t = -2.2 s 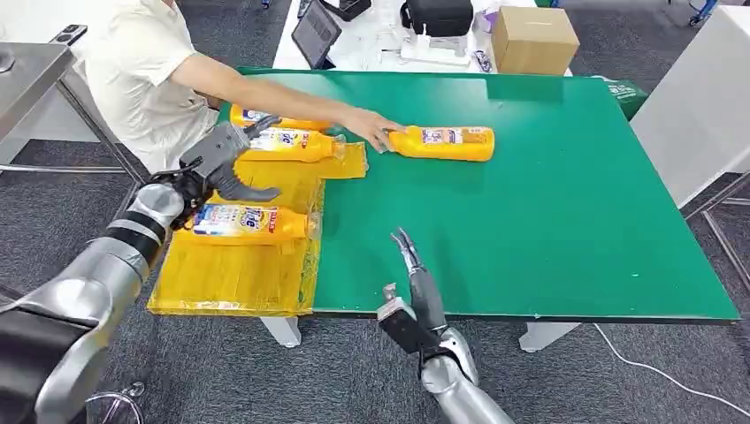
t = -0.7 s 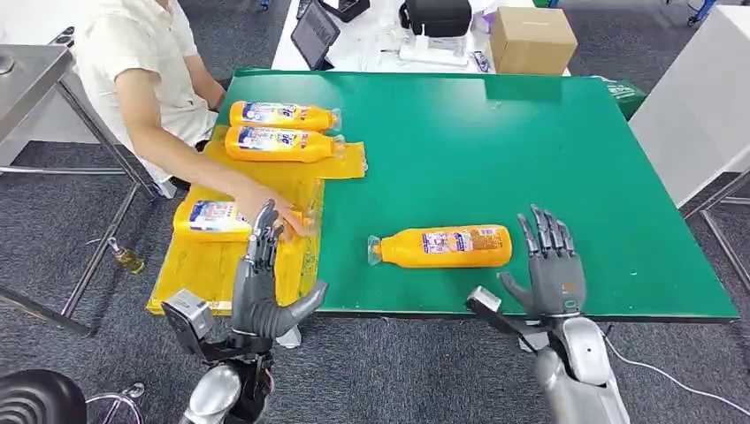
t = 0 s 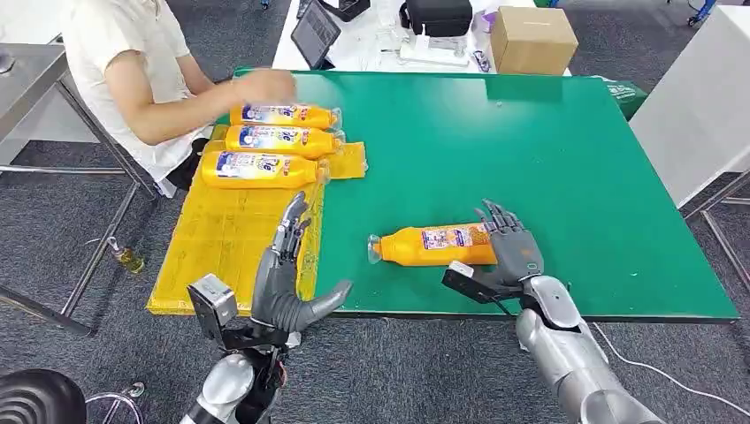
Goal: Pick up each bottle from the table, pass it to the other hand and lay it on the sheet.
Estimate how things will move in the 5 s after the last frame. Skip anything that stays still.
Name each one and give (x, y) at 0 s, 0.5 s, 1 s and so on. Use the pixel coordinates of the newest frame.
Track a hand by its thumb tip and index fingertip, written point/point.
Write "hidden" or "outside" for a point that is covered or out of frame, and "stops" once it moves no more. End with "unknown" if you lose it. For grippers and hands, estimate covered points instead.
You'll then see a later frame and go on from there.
orange detergent bottle: (442, 246) (442, 246) (442, 246) (439, 243) (435, 242) (434, 243) (441, 248) (422, 256) (331, 274) (304, 279) (302, 275)
left robot hand: (349, 283)/(302, 193) (357, 290)/(320, 199) (367, 299)/(337, 204) (377, 311)/(353, 209) (371, 312)/(342, 215) (332, 302)/(285, 231) (327, 307)/(281, 240) (335, 321)/(298, 249) (347, 316)/(319, 242) (348, 310)/(318, 235) (338, 312)/(315, 243)
right robot hand: (466, 269)/(477, 210) (462, 267)/(471, 218) (464, 264)/(475, 212) (464, 261)/(473, 220) (464, 265)/(473, 227) (460, 288)/(476, 243) (460, 296)/(484, 250) (442, 307)/(466, 257) (369, 327)/(380, 263) (348, 332)/(356, 264) (341, 346)/(350, 267)
human hand: (285, 98)/(295, 91) (227, 41)/(223, 33) (244, 57)/(255, 66) (244, 60)/(255, 67) (242, 58)/(255, 66) (234, 52)/(256, 64) (240, 56)/(256, 65) stops

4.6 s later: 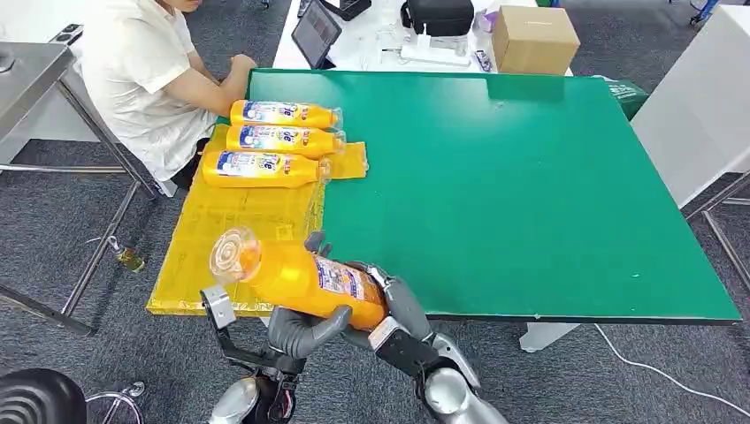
orange detergent bottle: (302, 280) (302, 274) (288, 267) (269, 260) (251, 253) (292, 259) (305, 255) (290, 238) (284, 237) (287, 245) (288, 248)
left robot hand: (348, 309)/(318, 234) (335, 312)/(315, 245) (322, 304)/(301, 244) (308, 293)/(285, 240) (295, 282)/(268, 236) (297, 286)/(293, 235) (291, 275)/(304, 227) (278, 253)/(293, 213) (275, 250)/(289, 213) (282, 256)/(292, 214) (292, 253)/(300, 203)
right robot hand: (347, 333)/(355, 265) (340, 349)/(348, 268) (385, 338)/(397, 262) (442, 320)/(459, 254) (499, 302)/(522, 246) (508, 294)/(530, 239) (501, 289)/(521, 233) (490, 281)/(508, 227) (480, 278)/(497, 227) (475, 278)/(494, 229) (478, 282)/(498, 234)

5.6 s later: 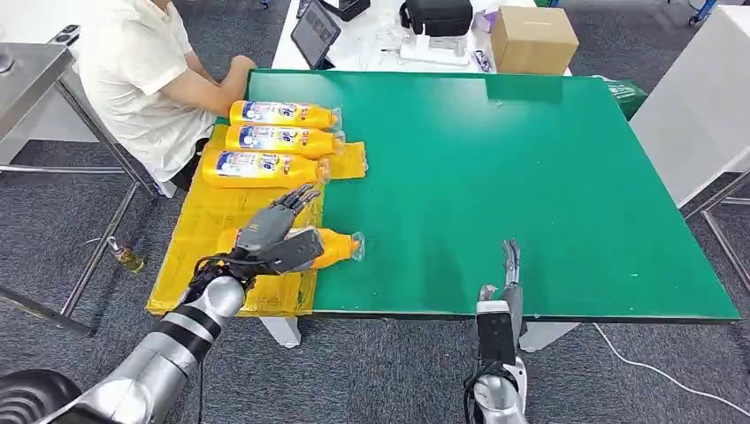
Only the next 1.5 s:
left robot hand: (305, 245)/(313, 186) (304, 265)/(251, 184) (325, 301)/(266, 226) (336, 308)/(274, 233)
right robot hand: (486, 288)/(509, 242) (519, 326)/(557, 257) (464, 304)/(531, 252) (402, 316)/(470, 257)
human hand: (244, 60)/(255, 67) (246, 43)/(258, 55) (302, 47)/(316, 48) (305, 46)/(320, 47)

